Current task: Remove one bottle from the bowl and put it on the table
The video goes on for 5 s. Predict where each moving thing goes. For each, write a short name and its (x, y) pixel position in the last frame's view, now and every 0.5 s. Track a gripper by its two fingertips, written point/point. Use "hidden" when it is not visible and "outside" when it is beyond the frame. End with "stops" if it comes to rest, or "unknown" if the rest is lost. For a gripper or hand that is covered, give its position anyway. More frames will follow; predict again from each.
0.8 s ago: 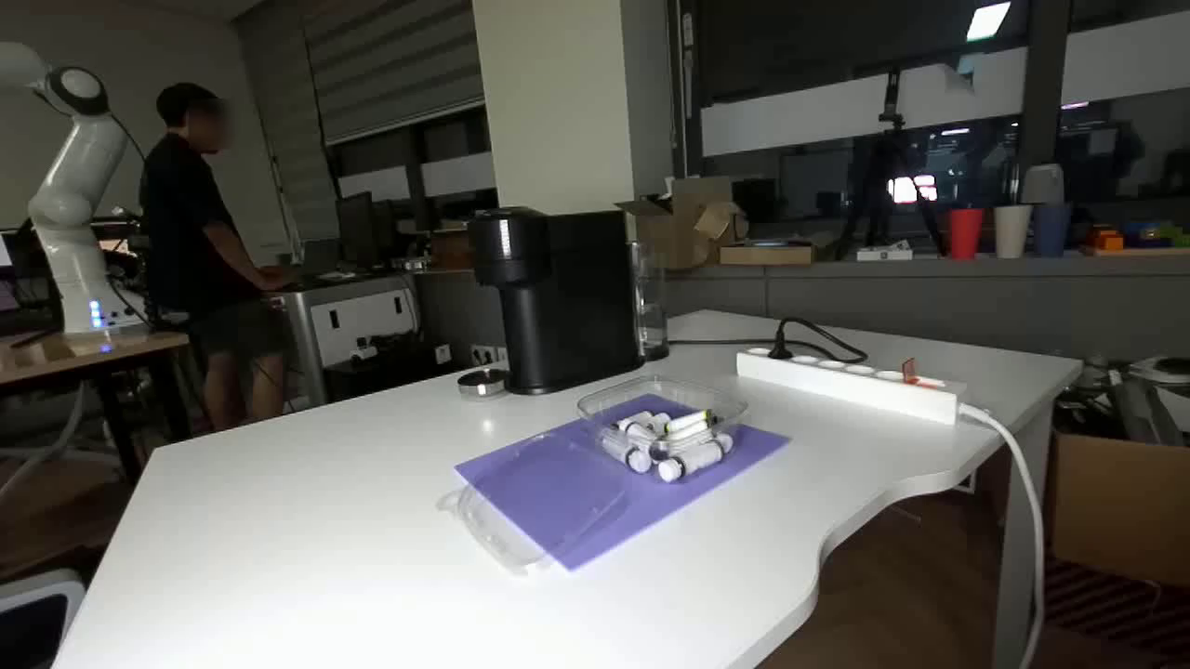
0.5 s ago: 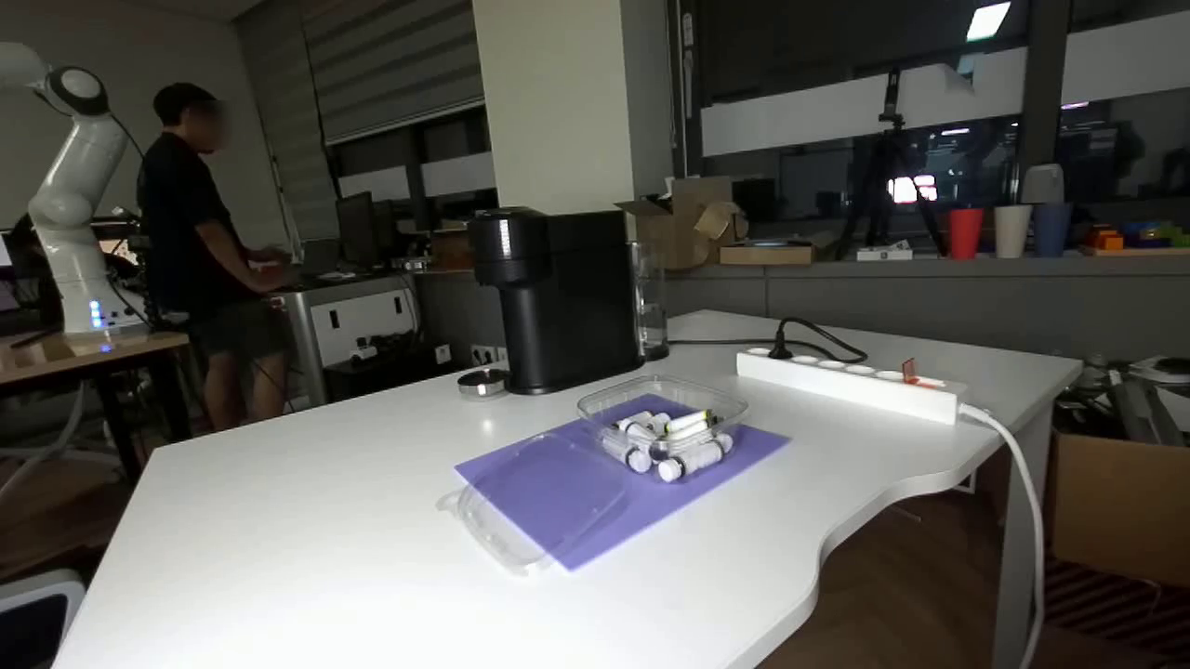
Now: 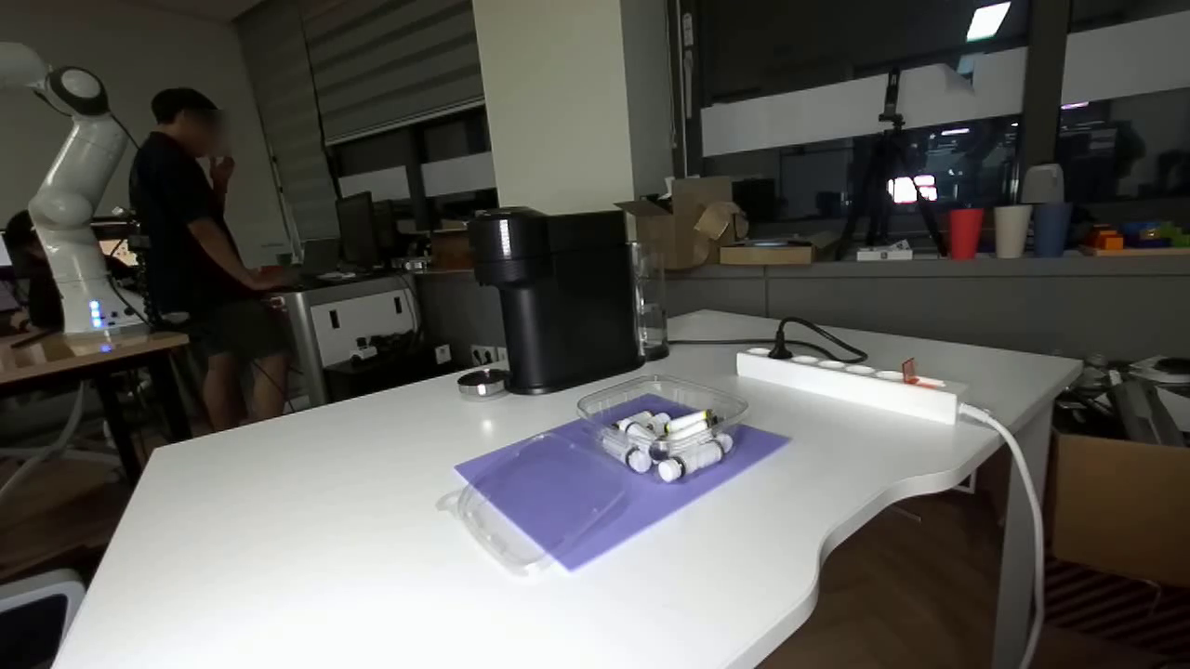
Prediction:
gripper: outside (900, 26)/(865, 21) (798, 108)/(768, 119) (728, 206)/(687, 216) (725, 289)/(671, 299) (724, 285)/(670, 295) (705, 321)/(653, 334) (681, 365)/(630, 386) (679, 395)/(629, 419) (669, 413)/(621, 438) (654, 423)/(631, 435)

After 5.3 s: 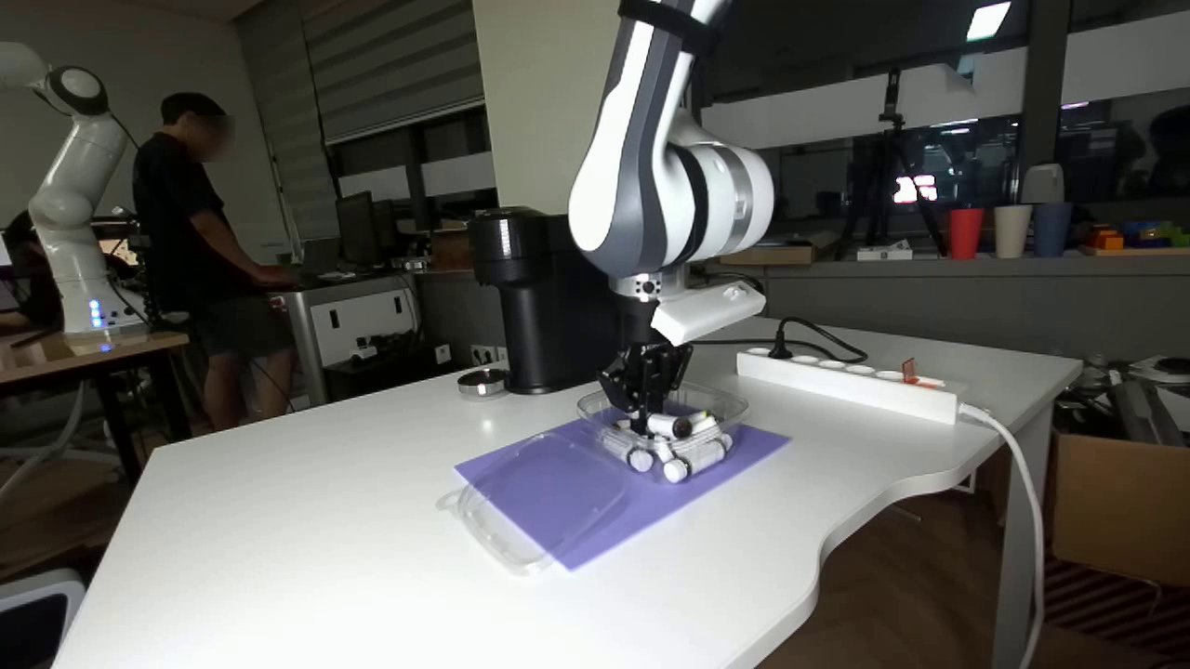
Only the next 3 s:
small white bottle with dark cap: (664, 426) (667, 389) (666, 338) (689, 351) (711, 375) (705, 398) (697, 409)
gripper: (653, 423)/(640, 431) (658, 388)/(645, 395) (652, 331)/(639, 337) (680, 344)/(670, 350) (694, 374)/(685, 380) (692, 390)/(682, 396) (696, 365)/(669, 381)

